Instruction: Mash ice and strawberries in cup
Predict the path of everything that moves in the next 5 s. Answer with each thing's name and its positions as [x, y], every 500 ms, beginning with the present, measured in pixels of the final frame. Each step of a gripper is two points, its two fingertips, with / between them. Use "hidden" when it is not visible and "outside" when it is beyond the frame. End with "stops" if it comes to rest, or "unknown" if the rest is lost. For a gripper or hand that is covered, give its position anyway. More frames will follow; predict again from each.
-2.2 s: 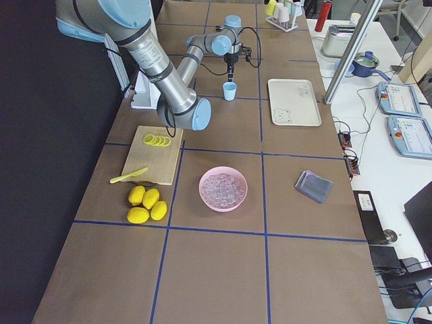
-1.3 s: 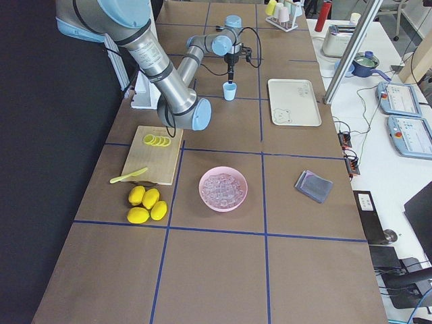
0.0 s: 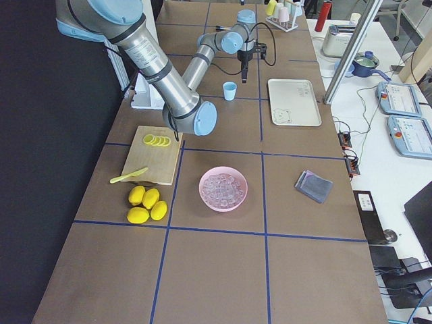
red strawberry: hidden hidden hidden [227, 47] [227, 47] [227, 46] [226, 45] [225, 43] [230, 46] [231, 57] [231, 69]
robot's left gripper: [242, 0]/[242, 6] [233, 20]/[234, 26] [231, 33]/[231, 40] [229, 40]/[229, 46] [227, 42]/[227, 49] [227, 44]/[227, 49] [227, 45]/[227, 48] [226, 42]/[226, 45] [231, 44]/[231, 47] [232, 60]/[233, 63] [231, 76]/[233, 79]
robot's right gripper: [245, 72]/[245, 83] [255, 92]/[258, 104] [259, 122]/[265, 137] [258, 133]/[265, 149] [258, 133]/[265, 148] [258, 132]/[265, 148] [259, 132]/[265, 148] [258, 133]/[264, 149] [257, 141]/[263, 158] [254, 148]/[260, 166] [252, 151]/[258, 169]

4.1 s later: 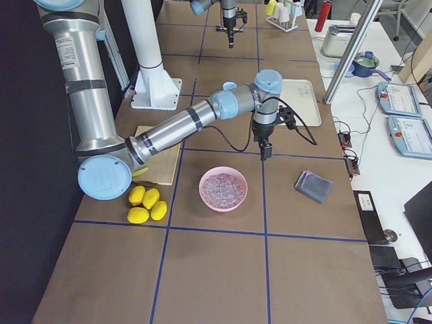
red strawberry: [231, 47] [231, 59] [231, 71] [231, 81] hidden hidden hidden hidden hidden hidden hidden
robot's left gripper: [231, 45]/[232, 48] [232, 64]/[233, 67] [231, 77]/[232, 80] [230, 79]/[232, 82] [230, 78]/[232, 82] [230, 74]/[233, 81] [232, 60]/[233, 67] [237, 42]/[236, 50] [239, 22]/[237, 29] [237, 13]/[235, 19] [236, 18]/[235, 24]
robot's right gripper: [256, 142]/[263, 160] [253, 148]/[260, 167] [252, 151]/[258, 169] [252, 151]/[258, 169] [253, 151]/[258, 169] [252, 152]/[258, 170] [249, 166]/[255, 185] [244, 194]/[250, 216] [244, 197]/[248, 220] [242, 197]/[244, 221] [242, 198]/[244, 222]

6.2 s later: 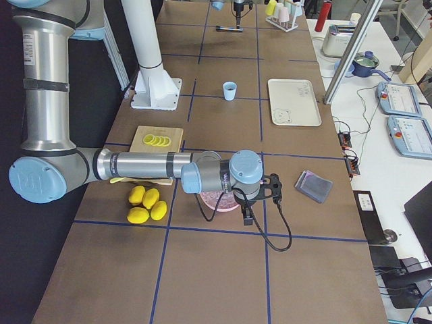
metal muddler with black tip: [229, 29] [229, 29] [229, 29] [230, 29] [230, 29] [231, 27] [238, 24] [249, 26] [251, 38] [250, 43] [249, 46]
robot's left gripper: [237, 23]/[237, 29] [237, 26]/[237, 31] [236, 26]/[235, 32] [236, 26]/[236, 32] [236, 29]/[236, 31] [237, 28]/[237, 29] [246, 23]/[245, 25] [261, 23]/[259, 25] [262, 36]/[260, 38] [262, 30]/[260, 30] [260, 30]/[257, 30]
robot's right gripper: [245, 195]/[247, 219] [245, 195]/[247, 219] [246, 194]/[248, 218] [247, 193]/[250, 217] [247, 193]/[250, 217] [247, 193]/[250, 217] [248, 190]/[251, 214] [248, 187]/[251, 211] [248, 187]/[251, 210] stops

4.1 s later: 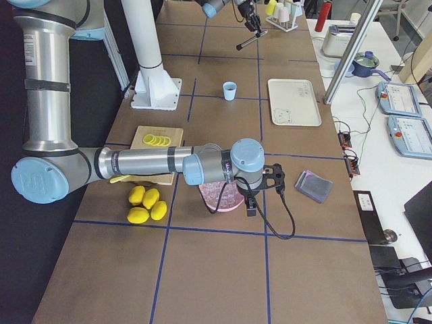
metal muddler with black tip: [252, 40] [250, 43] [248, 46] [247, 49] [248, 48] [244, 54] [239, 61] [235, 68] [235, 70] stops
robot's left gripper: [262, 36]/[260, 37] [262, 30]/[259, 30] [259, 32]/[257, 31] [255, 39]/[253, 39] [256, 37]/[253, 38] [247, 44]/[244, 46] [241, 51]/[239, 53] [241, 58]/[238, 60] [241, 61]/[238, 63] [241, 64]/[238, 66] [241, 66]/[238, 68]

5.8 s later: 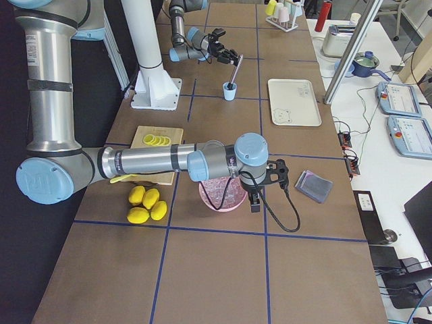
metal muddler with black tip: [236, 72] [240, 60] [247, 47] [255, 34] [254, 29] [247, 27] [238, 24] [232, 23] [230, 24] [232, 25] [236, 26]
robot's left gripper: [242, 62]/[239, 64] [246, 50]/[243, 51] [258, 36]/[255, 37] [267, 23]/[265, 23] [264, 26]/[263, 25] [258, 24]/[258, 25] [245, 21]/[246, 22] [240, 24]/[240, 26] [236, 25]/[236, 27] [239, 25]/[238, 27] [243, 26]/[242, 28]

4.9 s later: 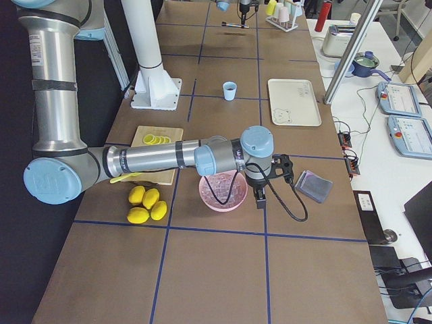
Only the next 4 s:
robot's left gripper: [243, 26]/[242, 28] [244, 25]/[244, 28] [245, 25]/[245, 27] [245, 25]/[245, 27] [246, 21]/[245, 28] [248, 16]/[246, 23] [253, 1]/[250, 8] outside/[248, 0] outside

